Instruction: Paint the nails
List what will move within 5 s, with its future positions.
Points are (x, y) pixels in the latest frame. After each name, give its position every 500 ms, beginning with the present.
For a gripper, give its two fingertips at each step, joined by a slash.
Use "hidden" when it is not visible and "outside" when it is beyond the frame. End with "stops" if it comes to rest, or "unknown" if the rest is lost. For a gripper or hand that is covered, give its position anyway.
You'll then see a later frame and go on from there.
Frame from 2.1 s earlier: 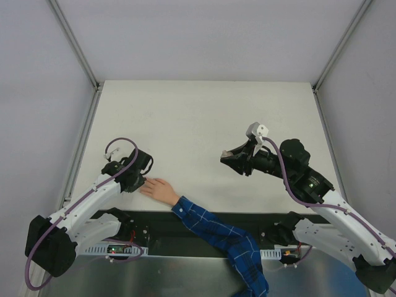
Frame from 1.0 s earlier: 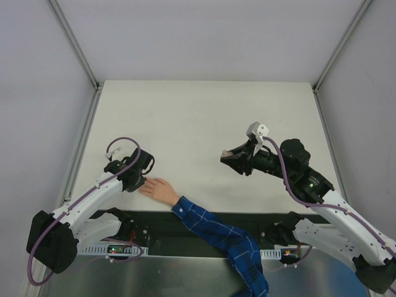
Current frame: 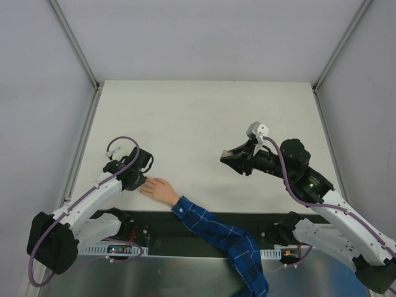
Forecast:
white brush cap: hidden hidden hidden hidden hidden hidden (153, 146) (190, 137) (214, 141) (217, 140) (218, 141)
robot's left gripper: (135, 184)/(137, 183) (134, 187)/(136, 185) (132, 188)/(134, 187) (134, 187)/(136, 186) (134, 186)/(136, 185) (130, 184)/(132, 183) (147, 146)/(150, 145) (188, 132)/(189, 132) (213, 136)/(213, 137) (216, 136)/(217, 137) (216, 136)/(218, 137)

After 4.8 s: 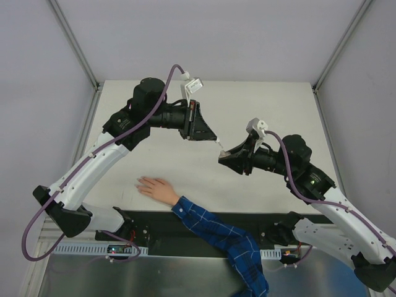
nail polish bottle: (225, 155) (226, 153) (226, 153) (225, 153) (225, 154) (225, 154) (225, 154) (224, 154) (223, 153) (219, 158) (217, 159)
white brush cap: (218, 140) (218, 142) (218, 143) (219, 145) (218, 145) (218, 145) (218, 145) (220, 149) (220, 149) (216, 152) (213, 153)
robot's left gripper: (216, 136)/(217, 137) (217, 138)/(218, 139) (217, 139)/(218, 140) (218, 141)/(219, 142) (217, 140)/(219, 141) (217, 141)/(219, 142) (218, 141)/(219, 142) (220, 146)/(221, 147) (220, 147)/(221, 148) (219, 145)/(220, 147) (213, 156)/(213, 159)
robot's right gripper: (220, 159)/(222, 155) (220, 157)/(222, 153) (220, 157)/(222, 153) (219, 157)/(221, 153) (219, 158)/(221, 154) (219, 158)/(221, 154) (219, 158)/(221, 154) (219, 157)/(221, 153) (217, 156)/(220, 152) (216, 154)/(218, 150) (211, 166)/(210, 162)

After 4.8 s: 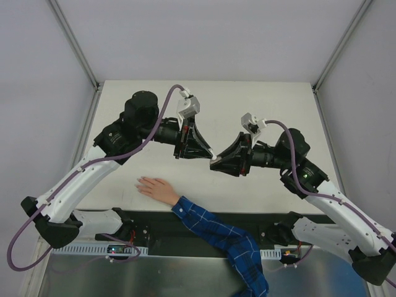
nail polish bottle: (216, 161) (220, 154) (223, 145) (224, 140) (224, 139) (224, 141) (224, 162) (225, 161) (224, 146) (224, 138) (224, 162)
white brush cap: (212, 155) (216, 149) (219, 139) hidden hidden hidden (223, 163) hidden hidden hidden (222, 156)
robot's left gripper: (213, 155)/(213, 157) (212, 149)/(214, 159) (194, 129)/(204, 144) (211, 119)/(228, 128) (219, 124)/(231, 130) (228, 131)/(229, 132) (229, 162)/(229, 165) (228, 148)/(229, 171) (209, 121)/(225, 131) (221, 127)/(226, 130) (228, 156)/(228, 158)
robot's right gripper: (211, 164)/(211, 160) (213, 160)/(213, 156) (217, 150)/(219, 145) (218, 141)/(221, 136) (218, 141)/(221, 136) (218, 141)/(221, 137) (216, 170)/(216, 164) (217, 166)/(217, 160) (216, 145)/(219, 140) (218, 139)/(221, 135) (218, 167)/(218, 161)

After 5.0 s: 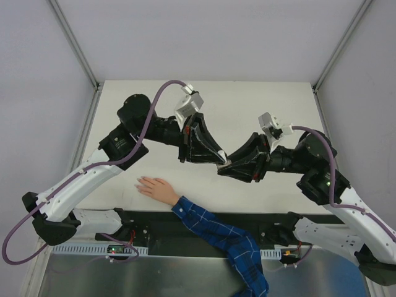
nail polish bottle: (224, 165) (221, 154) (219, 145) (221, 142) (222, 168) (223, 173) (217, 153) (218, 142) (218, 154) (212, 182) (212, 159)
white brush cap: (222, 156) (219, 146) (216, 138) hidden (219, 166) (220, 166) hidden hidden (216, 147) (209, 174) (209, 154)
robot's left gripper: (228, 157)/(227, 160) (219, 139)/(218, 159) (204, 120)/(217, 132) (218, 130)/(224, 134) (228, 159)/(227, 161) (228, 154)/(220, 174) (212, 128)/(222, 140) (213, 127)/(220, 133) (224, 144)/(224, 145) (216, 168)/(208, 183) (204, 132)/(210, 148)
robot's right gripper: (218, 169)/(218, 164) (219, 170)/(218, 164) (214, 145)/(217, 141) (216, 141)/(219, 137) (217, 171)/(217, 166) (218, 185)/(216, 179) (208, 151)/(211, 146) (212, 142)/(216, 138) (216, 150)/(219, 146) (209, 194)/(206, 188) (205, 162)/(206, 156)

